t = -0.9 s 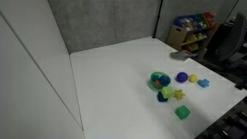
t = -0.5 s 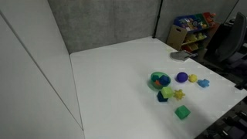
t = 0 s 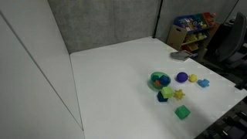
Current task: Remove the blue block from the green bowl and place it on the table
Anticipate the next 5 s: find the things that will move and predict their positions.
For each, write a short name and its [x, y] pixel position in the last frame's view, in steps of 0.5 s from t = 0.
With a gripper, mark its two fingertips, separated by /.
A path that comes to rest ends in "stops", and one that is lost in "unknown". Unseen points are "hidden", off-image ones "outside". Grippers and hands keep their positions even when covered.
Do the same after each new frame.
gripper: outside/[242, 54] outside/[242, 54] outside/[242, 54] [232, 43]/[221, 49] [205, 43]/[194, 47] [188, 51]/[176, 55] [179, 60]/[167, 63] [176, 65]/[164, 68] [175, 68]/[163, 70] [172, 73]/[161, 75] [172, 77]/[162, 79]

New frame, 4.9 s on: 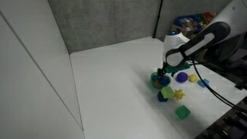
blue block: [164, 80] [165, 80] [163, 79] [162, 74] [164, 72] [171, 71] [189, 76] [204, 84] [202, 88] [201, 93] [201, 93]
gripper: [172, 76]/[162, 79] [168, 79]/[164, 80] [165, 78]/[164, 78] [163, 72]/[162, 72] [164, 70]/[163, 71] [174, 69]/[173, 70] [191, 74]/[190, 74] [207, 82]/[206, 82] [215, 82]/[209, 83] [212, 77]/[199, 81] [196, 71]/[184, 74]

